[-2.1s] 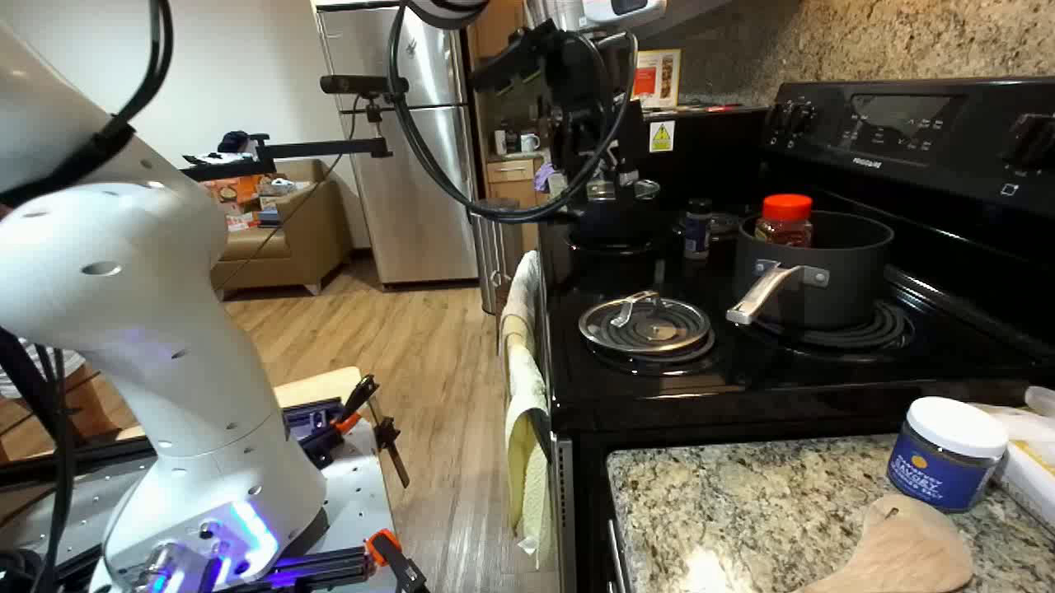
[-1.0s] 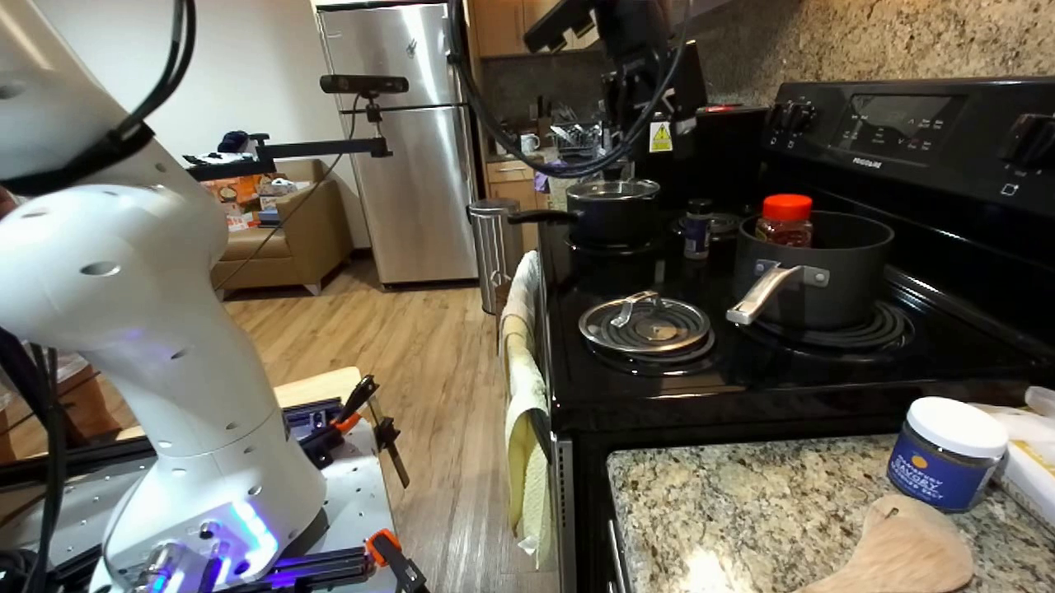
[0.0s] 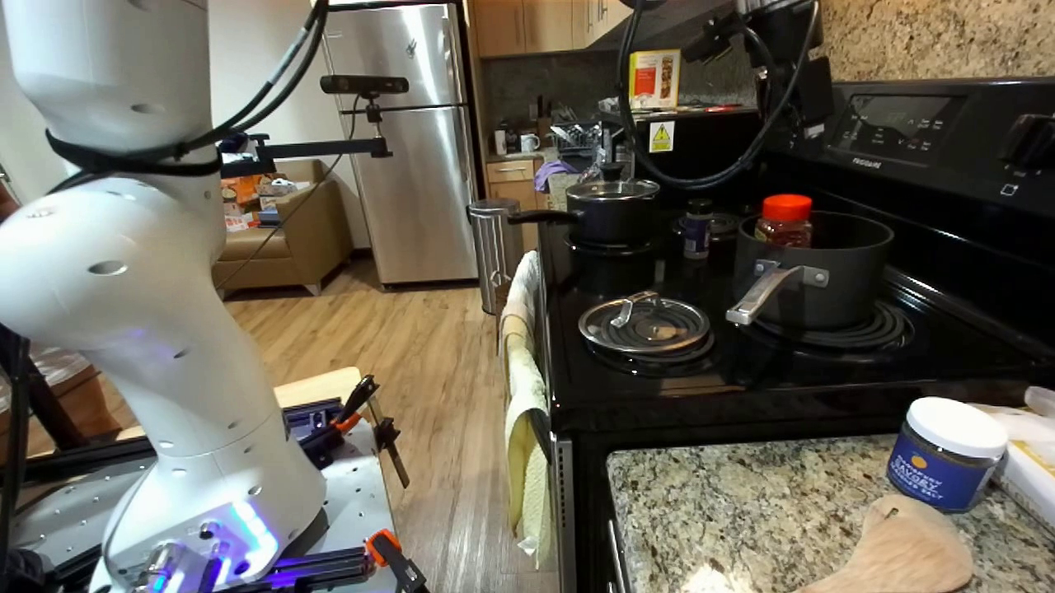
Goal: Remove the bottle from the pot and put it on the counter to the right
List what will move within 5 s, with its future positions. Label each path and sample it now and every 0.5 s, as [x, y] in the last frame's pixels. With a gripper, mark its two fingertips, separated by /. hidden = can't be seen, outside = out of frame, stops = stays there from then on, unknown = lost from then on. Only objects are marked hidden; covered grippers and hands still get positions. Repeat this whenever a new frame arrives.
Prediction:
spice bottle with red cap: [781, 250] [781, 250] [781, 250] [781, 250] [785, 240] [799, 205] [810, 148] [812, 116] [783, 150] [768, 161] [779, 171]
black two-finger gripper: [813, 140]/[760, 133] [807, 183]/[760, 169] [801, 209]/[758, 191] [797, 216]/[770, 203] [800, 208]/[778, 197] [813, 171]/[788, 163] [819, 105]/[793, 100] [812, 67]/[793, 66] [773, 100]/[770, 94] [756, 110]/[761, 103] [764, 110]/[779, 101]

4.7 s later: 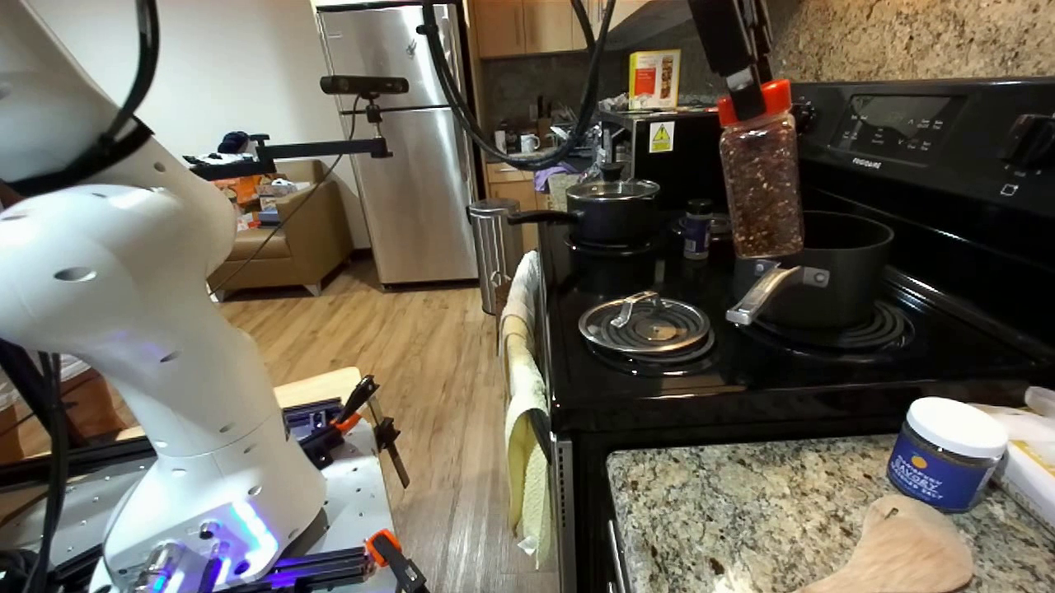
spice bottle with red cap: [762, 171] [794, 171] [774, 236] [750, 305] [742, 355] [748, 387] [750, 423] [750, 447] [767, 465] [775, 469] [775, 469]
black two-finger gripper: [750, 119]/[758, 110] [776, 103]/[797, 93] [761, 175]/[780, 159] [742, 252]/[760, 230] [743, 306]/[748, 278] [762, 339]/[745, 306] [771, 388]/[744, 348] [774, 419]/[743, 379] [795, 442]/[763, 400] [821, 454]/[761, 392] [855, 374]/[782, 324]

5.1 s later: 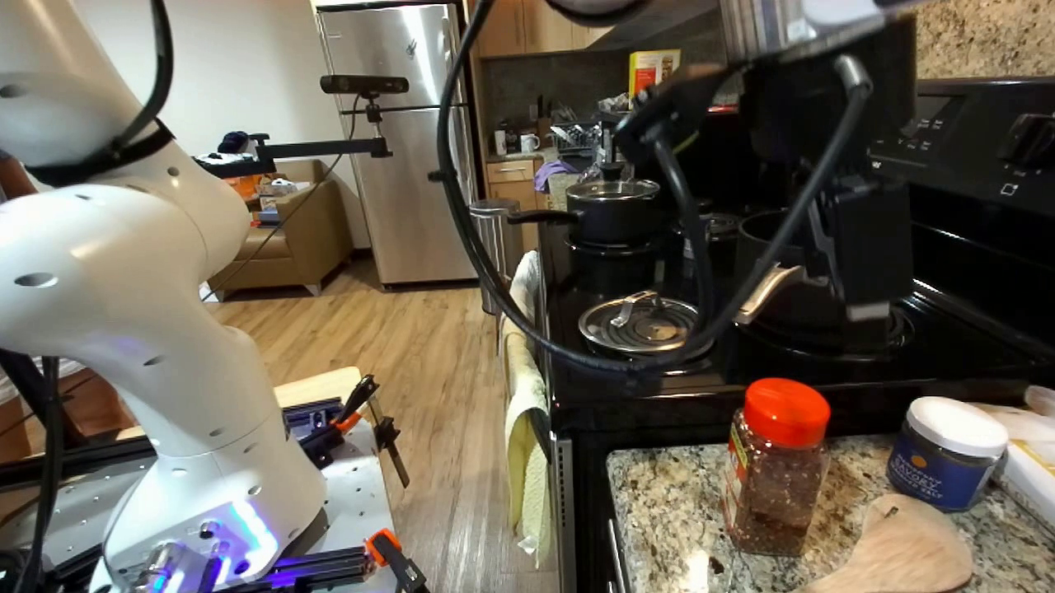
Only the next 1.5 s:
black two-finger gripper: [864, 351]/[788, 305] [714, 188]/[688, 169] [593, 145]/[593, 133] [580, 152]/[582, 140]

